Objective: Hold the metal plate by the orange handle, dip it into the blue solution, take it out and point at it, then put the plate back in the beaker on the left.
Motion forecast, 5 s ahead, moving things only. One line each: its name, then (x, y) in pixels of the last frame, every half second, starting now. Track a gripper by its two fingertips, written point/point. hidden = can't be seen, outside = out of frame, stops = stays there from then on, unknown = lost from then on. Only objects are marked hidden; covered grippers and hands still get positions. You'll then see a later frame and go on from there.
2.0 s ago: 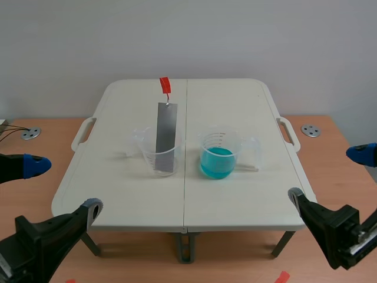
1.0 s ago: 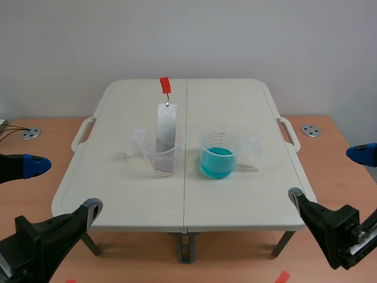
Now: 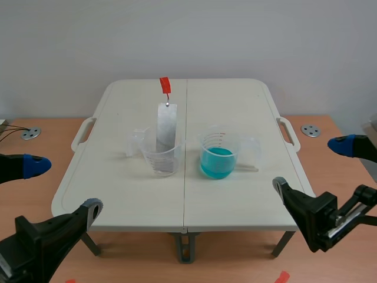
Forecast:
metal plate with orange handle: (166, 132) (166, 132) (166, 132) (166, 132) (166, 132) (166, 132) (166, 132) (166, 132) (165, 131) (164, 131) (159, 128)
robot's left gripper: (47, 168)/(92, 199) (68, 184)/(68, 184) (62, 233)/(62, 233) (58, 250)/(58, 250) outside outside stops
robot's right gripper: (286, 180)/(336, 146) (260, 126)/(311, 100) (241, 90)/(285, 77) (214, 86)/(252, 76) (188, 78)/(223, 70) (162, 75)/(198, 69) (134, 89)/(169, 80) (140, 88)/(167, 81) (150, 86)/(163, 83) (163, 82)/(164, 82) (153, 80)/(154, 80)

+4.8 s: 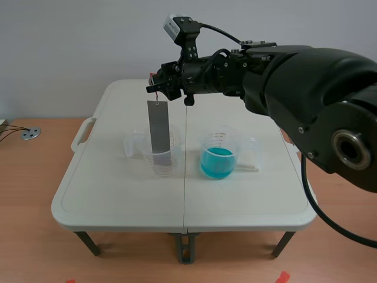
metal plate with orange handle: (160, 128) (157, 129) (155, 122) (158, 93) (161, 65) (186, 64) (211, 63) (223, 67) (225, 69) stops
robot's left gripper: outside outside outside outside outside (44, 263)/(44, 263) (60, 205)/(60, 205) (128, 151)/(128, 151) (178, 132)/(178, 132) (190, 121)/(190, 121) (190, 113)/(190, 113)
robot's right gripper: (155, 80)/(156, 79) (150, 82)/(151, 81) (149, 77)/(150, 76) (149, 50)/(150, 50) (163, 2)/(163, 2) outside outside (233, 2)/(234, 1) (234, 3)/(235, 3) stops

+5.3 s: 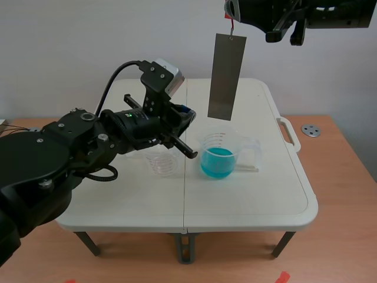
metal plate with orange handle: (226, 70) (226, 70) (224, 85) (222, 101) (220, 116) (222, 130) (223, 135) stops
robot's left gripper: (190, 113)/(190, 113) (147, 106)/(147, 106) (46, 151)/(46, 151) outside outside outside stops
robot's right gripper: (234, 6)/(235, 5) (235, 6)/(235, 5) (230, 21)/(230, 20) (232, 44)/(233, 44) (231, 61)/(232, 60) (226, 94)/(227, 94) stops

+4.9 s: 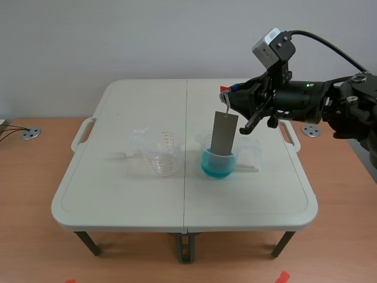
metal plate with orange handle: (223, 135) (223, 129) (222, 124) (222, 115) (223, 94) (225, 75) (222, 68) stops
robot's left gripper: outside outside outside outside outside (38, 187)/(38, 187) (126, 126)/(126, 126) (170, 124)/(170, 124) (181, 113)/(181, 113) (191, 100)/(191, 100) (190, 108)/(190, 108)
robot's right gripper: (227, 95)/(228, 95) (227, 95)/(228, 94) (226, 92)/(226, 91) (226, 70)/(226, 70) (231, 43)/(232, 42) (235, 20)/(235, 19) (233, 2)/(234, 1) stops

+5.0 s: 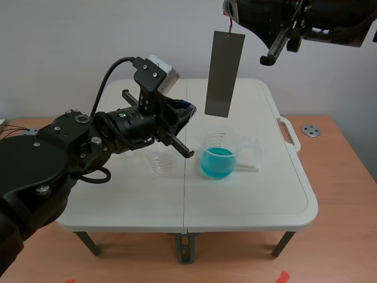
metal plate with orange handle: (224, 67) (224, 68) (225, 69) (218, 69) (194, 64) (163, 65) (146, 85) (146, 90) (147, 91) (155, 104) (156, 120)
robot's left gripper: (190, 108)/(190, 108) (158, 94)/(158, 94) outside outside outside outside outside outside outside outside outside
robot's right gripper: (234, 4)/(234, 2) (234, 5)/(234, 4) (234, 8)/(235, 6) (224, 7)/(225, 6) (195, 0)/outside outside (143, 25)/(143, 24) (140, 34)/(141, 33) (141, 35)/(142, 34) (150, 53)/(150, 52) (149, 75)/(150, 74)

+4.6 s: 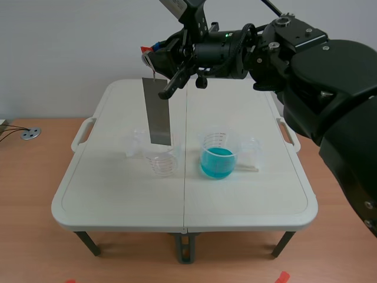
metal plate with orange handle: (157, 107) (156, 123) (155, 139) (157, 137) (160, 135) (163, 134) (166, 133) stops
robot's left gripper: outside outside outside outside outside outside outside outside outside/(25, 184) (8, 132)/(61, 173) (36, 147)/(85, 186)
robot's right gripper: (151, 56)/(152, 55) (149, 77)/(150, 77) (146, 96)/(147, 95) (148, 101)/(149, 100) (148, 109)/(160, 96) (156, 97)/(185, 75) (186, 99)/(220, 78) (237, 97)/(277, 72) (261, 141)/(308, 111) (291, 179)/(347, 146) (292, 198)/(349, 166)

